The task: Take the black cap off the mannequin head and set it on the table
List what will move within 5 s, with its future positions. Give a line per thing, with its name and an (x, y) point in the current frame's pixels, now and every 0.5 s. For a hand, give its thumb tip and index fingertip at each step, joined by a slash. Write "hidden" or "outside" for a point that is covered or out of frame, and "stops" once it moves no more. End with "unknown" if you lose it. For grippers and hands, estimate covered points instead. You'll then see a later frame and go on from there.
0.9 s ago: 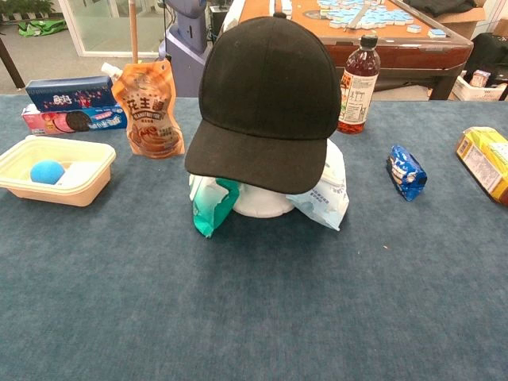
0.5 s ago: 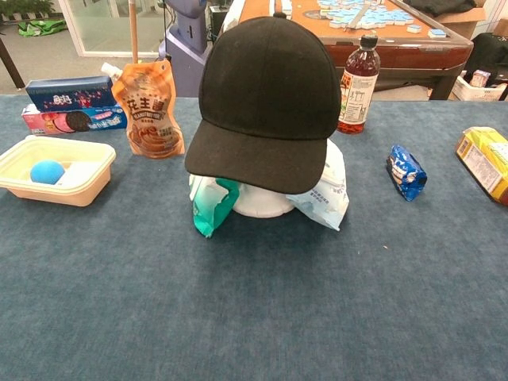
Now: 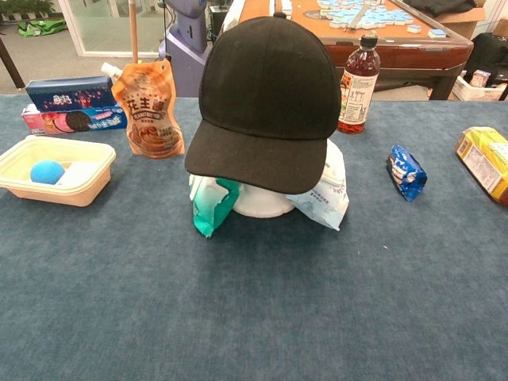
black baseball cap: (266, 107) (266, 107) (266, 107) (266, 107) (265, 104) (266, 90) (270, 77) (272, 70) (275, 58) (283, 41) (287, 25)
five-fingered robot hand: outside (436, 188)/(406, 118) (347, 210)/(315, 143) (290, 218)/(258, 154) (266, 202)/(238, 136) (272, 175)/(248, 105) (298, 132)/(280, 64) (306, 104)/(301, 77) (319, 78)/(327, 67) (330, 34)/(340, 21) (319, 0)/(329, 0)

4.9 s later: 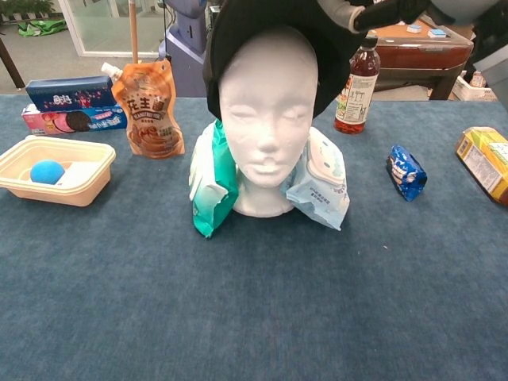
black baseball cap: (286, 29) (292, 11) (305, 2) (338, 0) (408, 10) (444, 50) (454, 92) (448, 123) (444, 170) (441, 194) (441, 194)
five-fingered robot hand: (319, 0)/(329, 0) outside outside outside outside outside (477, 64)/(485, 49) (468, 140)/(470, 110) (491, 230)/(463, 175) outside outside

